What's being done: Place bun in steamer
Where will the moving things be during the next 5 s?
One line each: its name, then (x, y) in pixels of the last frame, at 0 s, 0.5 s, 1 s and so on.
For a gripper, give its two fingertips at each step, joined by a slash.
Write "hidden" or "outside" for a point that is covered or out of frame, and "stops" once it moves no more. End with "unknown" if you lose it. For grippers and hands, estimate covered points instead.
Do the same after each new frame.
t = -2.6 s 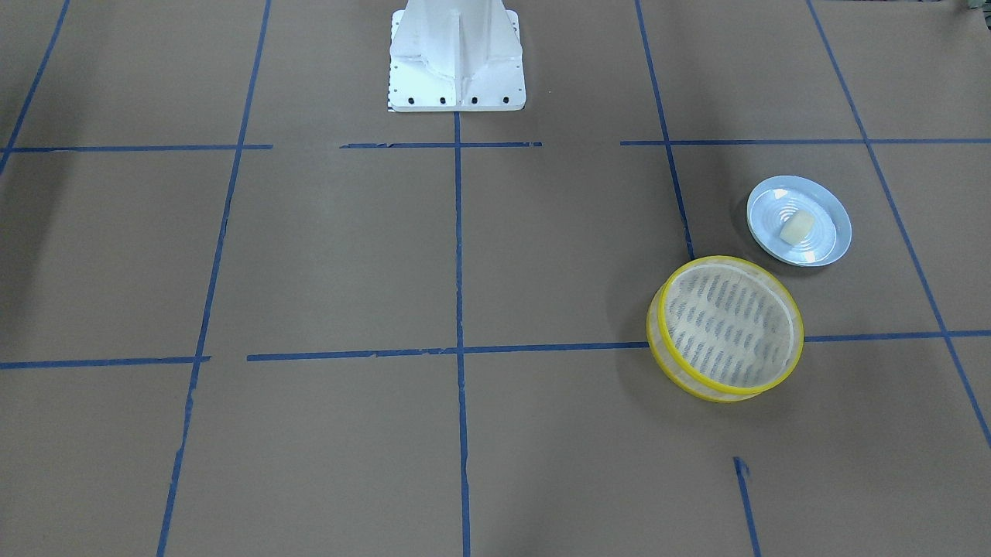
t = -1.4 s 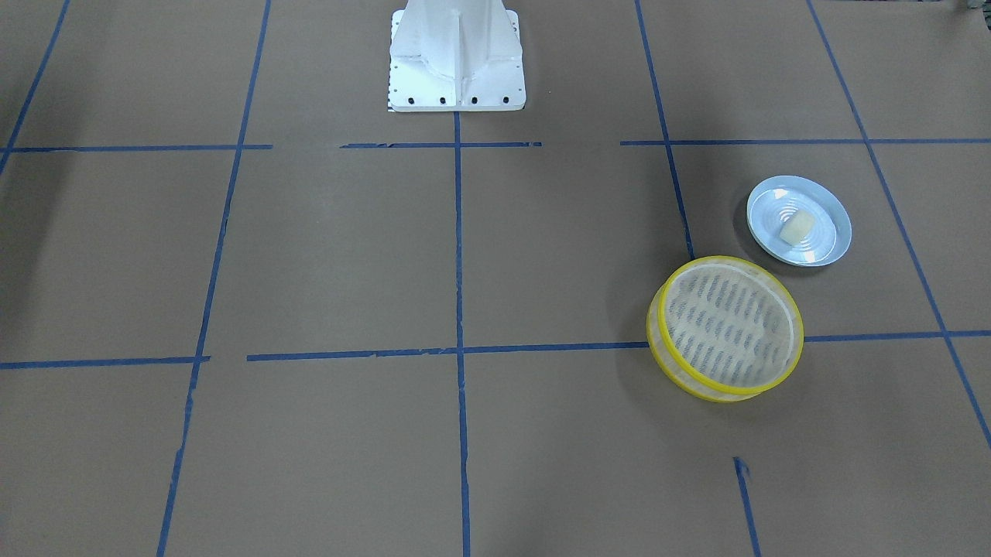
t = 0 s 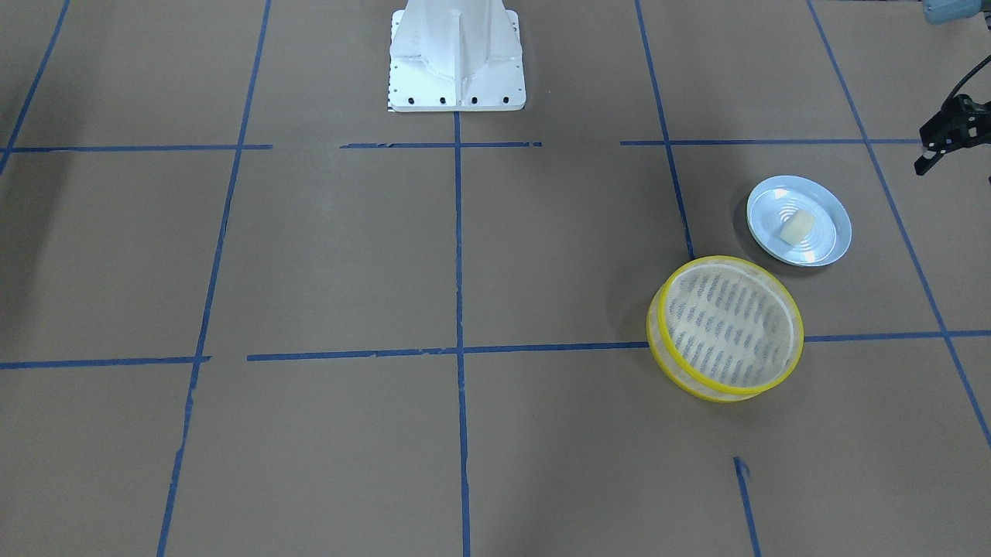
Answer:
robot's left gripper: (970, 189)/(900, 173) (934, 194)/(868, 180) (881, 198)/(822, 192) (848, 218)/(796, 215) (837, 218)/(787, 216) (833, 220)/(783, 218) (822, 223)/(773, 219) (819, 227)/(769, 223) (823, 227)/(774, 222) (816, 227)/(780, 223) (799, 226)/(791, 225)

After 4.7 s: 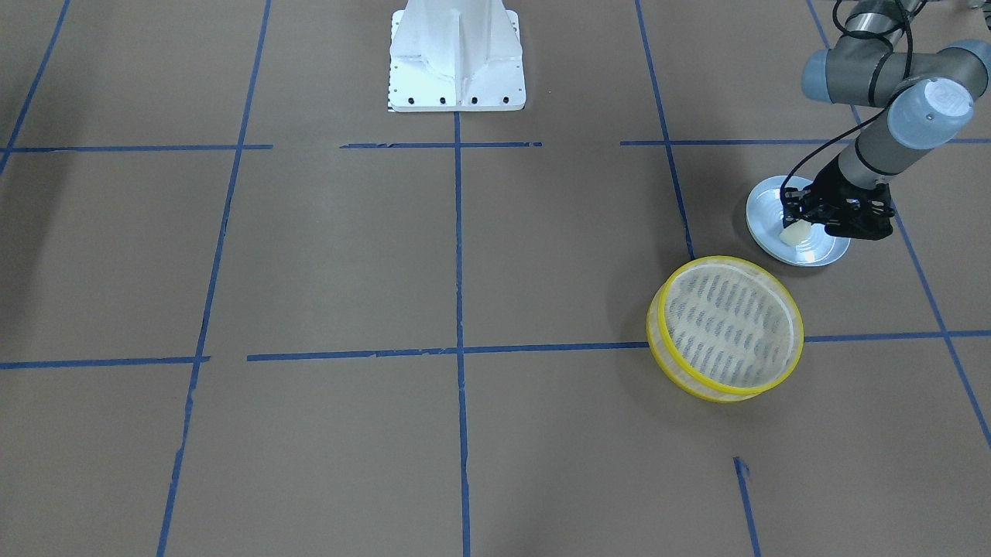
small white bun: (796, 232) (798, 221) (831, 210) (845, 229) (797, 279) (739, 306) (733, 316) (729, 322) stops
robot's left gripper: (805, 227)/(786, 225) (799, 223)/(791, 222) (834, 199)/(825, 197) (850, 215)/(838, 215) (777, 275)/(766, 274) (732, 299)/(721, 298) (731, 314)/(719, 312) (738, 316)/(711, 313) (758, 314)/(700, 306) (874, 304)/(802, 289) outside/(984, 241)

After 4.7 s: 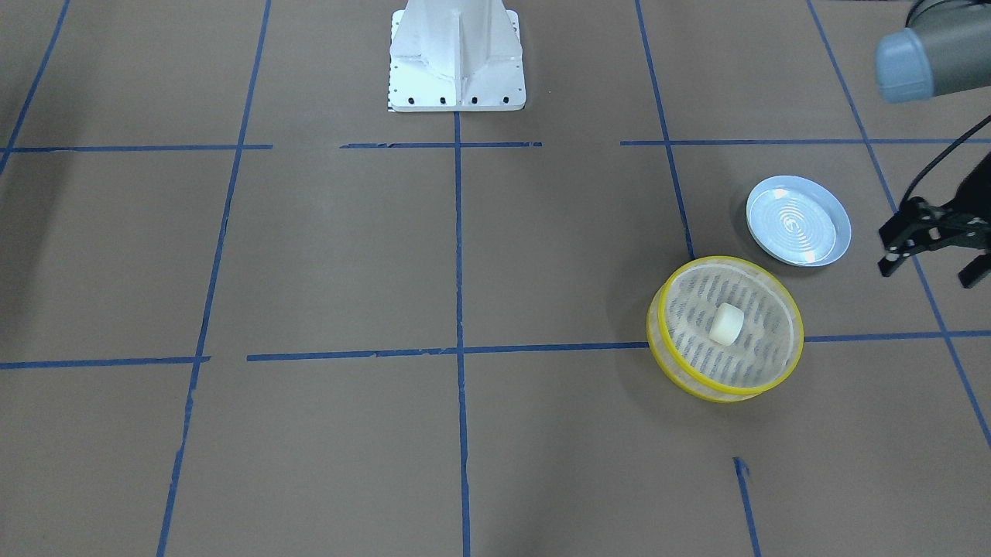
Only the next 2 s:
robot's left gripper: (960, 283)/(883, 270) outside outside outside outside

